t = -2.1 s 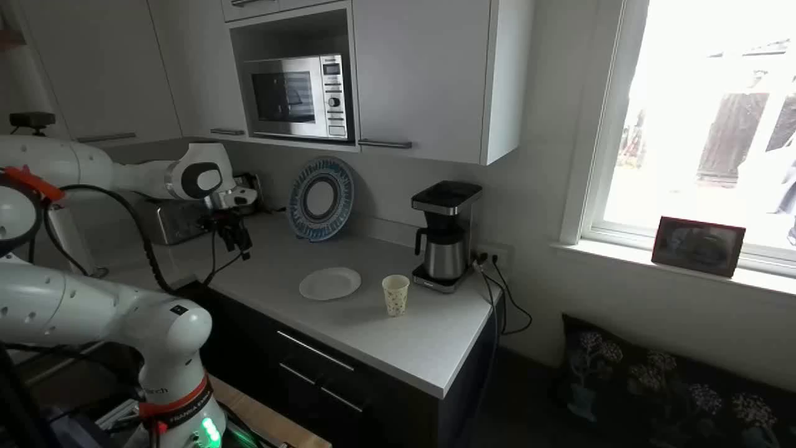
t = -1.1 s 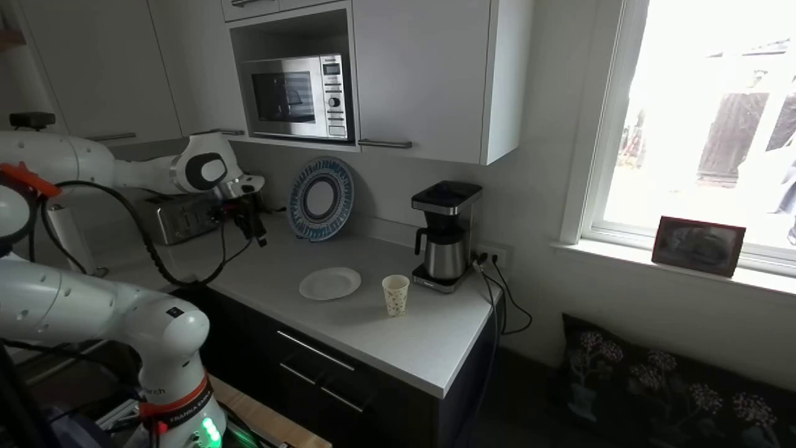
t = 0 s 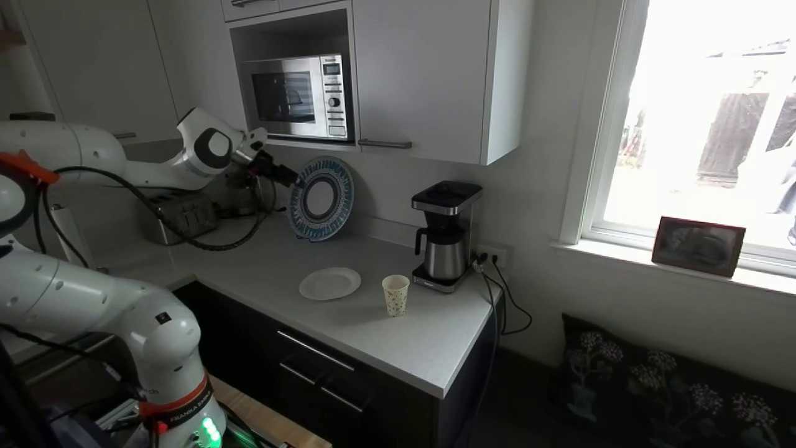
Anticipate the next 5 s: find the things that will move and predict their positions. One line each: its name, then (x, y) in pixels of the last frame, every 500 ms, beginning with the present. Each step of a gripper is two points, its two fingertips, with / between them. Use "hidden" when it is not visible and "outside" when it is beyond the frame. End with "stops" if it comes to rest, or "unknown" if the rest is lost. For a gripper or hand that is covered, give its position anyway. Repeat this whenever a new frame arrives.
gripper: (304, 186)/(291, 186) (318, 154)/(304, 161) (328, 141)/(313, 150) (330, 141)/(315, 151) (333, 138)/(317, 145) (336, 137)/(328, 140) (335, 133)/(335, 133) stops

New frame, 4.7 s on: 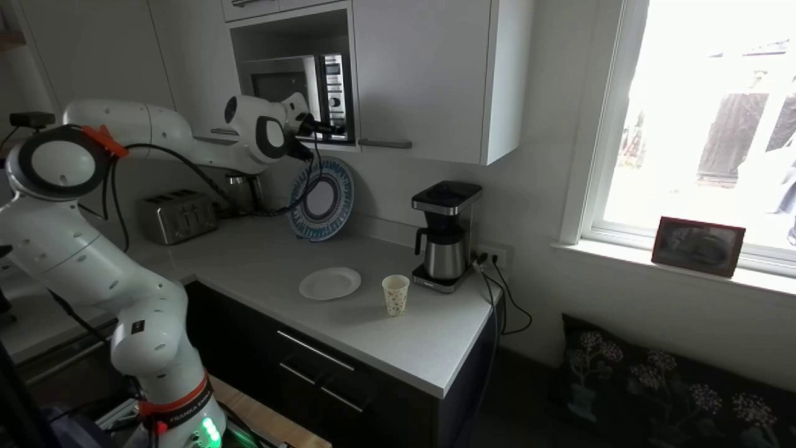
gripper: (340, 132)/(340, 132) (342, 133)/(339, 132) (344, 131)/(332, 133) (341, 128)/(323, 133) (325, 118)/(306, 125) (318, 115)/(297, 121) (317, 110)/(295, 116) (322, 109)/(299, 114) (324, 110)/(301, 113) (321, 110)/(297, 111) (313, 113)/(286, 111)

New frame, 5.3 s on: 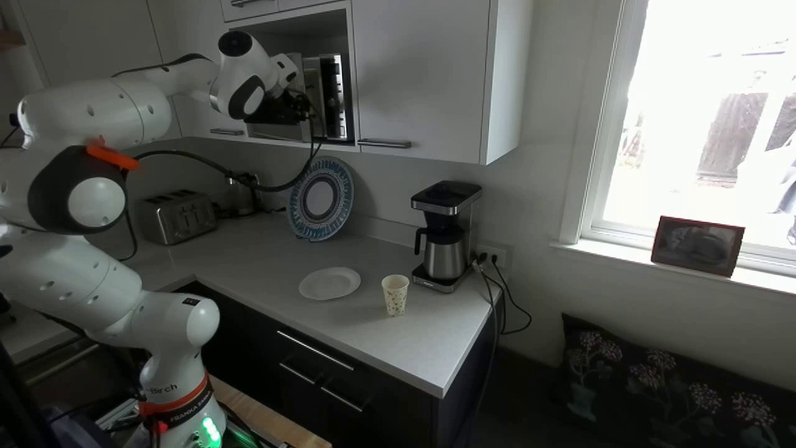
microwave door: (272, 98) (258, 99) (251, 100) stops
gripper: (304, 115)/(277, 114) (279, 124)/(250, 121) (254, 127)/(223, 124) (272, 128)/(244, 126) (276, 128)/(249, 126) (269, 121)/(239, 115) (278, 130)/(247, 122) (299, 166)/(269, 158) (318, 192)/(290, 183) (319, 189)/(291, 180) (312, 179)/(283, 170)

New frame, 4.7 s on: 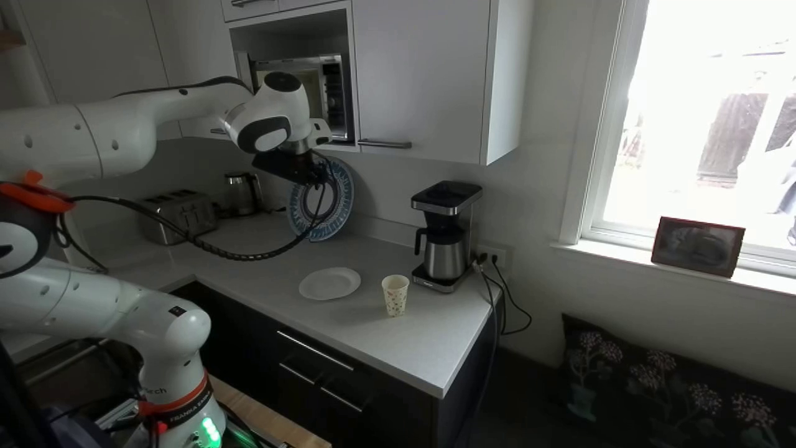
gripper: (318, 189)/(291, 179) (310, 171)/(280, 165) (311, 151)/(281, 149) (302, 130)/(272, 130) (286, 114)/(256, 115) (271, 117)/(240, 117) (246, 123)/(214, 122) (224, 125)/(191, 123) (270, 121)/(237, 121) (329, 156)/(298, 157) (346, 206)/(317, 200)

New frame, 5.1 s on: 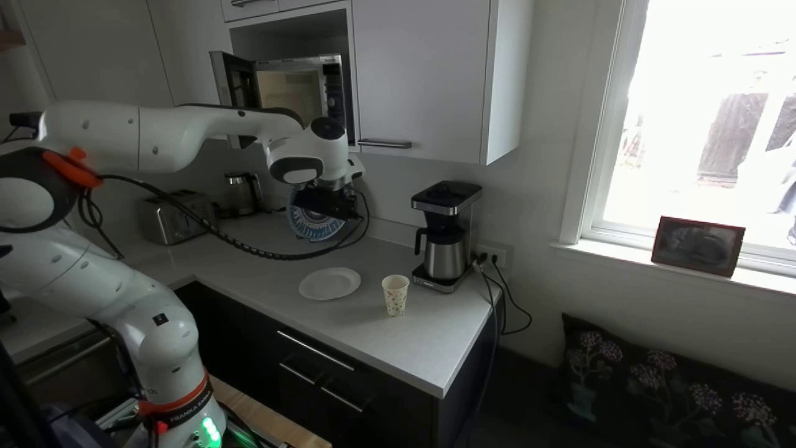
gripper: (345, 217)/(318, 209) (341, 229)/(315, 218) (338, 250)/(316, 234) (334, 279)/(320, 258) (332, 290)/(324, 267) (339, 295)/(331, 272) (341, 299)/(333, 277) (343, 302)/(335, 281) (339, 300)/(334, 287) stops

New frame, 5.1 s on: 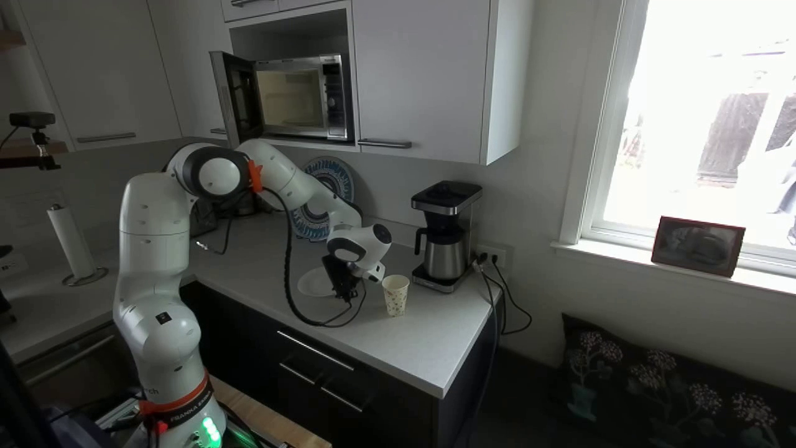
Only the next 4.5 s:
white paper plate: (327, 281) (327, 280) (326, 279) (325, 275) (324, 271) (323, 266) (321, 257) (314, 242) (303, 222) (293, 202)
gripper: (337, 297)/(334, 291) (338, 299)/(329, 282) (335, 296)/(330, 287) (335, 292)/(335, 292) (333, 280)/(333, 280) (331, 264)/(331, 264) (332, 253)/(332, 253) (320, 242)/(320, 242) (318, 228)/(317, 228) (299, 196)/(298, 196)

